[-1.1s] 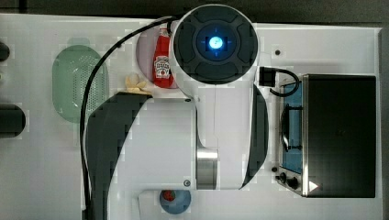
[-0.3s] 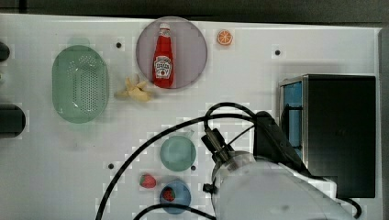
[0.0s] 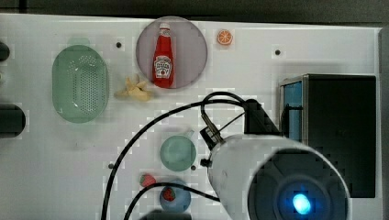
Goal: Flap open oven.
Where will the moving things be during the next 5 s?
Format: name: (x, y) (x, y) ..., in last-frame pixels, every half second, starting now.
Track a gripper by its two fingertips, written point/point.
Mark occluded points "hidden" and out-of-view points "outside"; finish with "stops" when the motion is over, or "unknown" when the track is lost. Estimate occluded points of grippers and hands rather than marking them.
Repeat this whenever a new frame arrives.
blue oven door with black handle: (292, 126) (292, 126) (292, 126) (292, 126) (292, 126) (292, 126) (292, 126) (292, 126) (278, 126) (263, 126) (260, 126)
gripper: (225, 162)/(217, 149) (234, 155)/(225, 144) (275, 140)/(265, 133) (303, 139)/(292, 136) (307, 140)/(297, 137) (303, 136)/(294, 134) (301, 131)/(291, 129) (285, 127)/(275, 128) (262, 124)/(253, 125) (246, 126)/(238, 127) (238, 128)/(231, 129)

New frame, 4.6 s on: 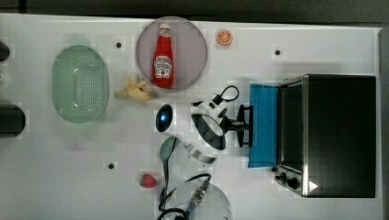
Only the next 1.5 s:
gripper: (244, 127)/(236, 128) (236, 131)/(229, 132) (233, 123)/(226, 121) (231, 108)/(223, 100)

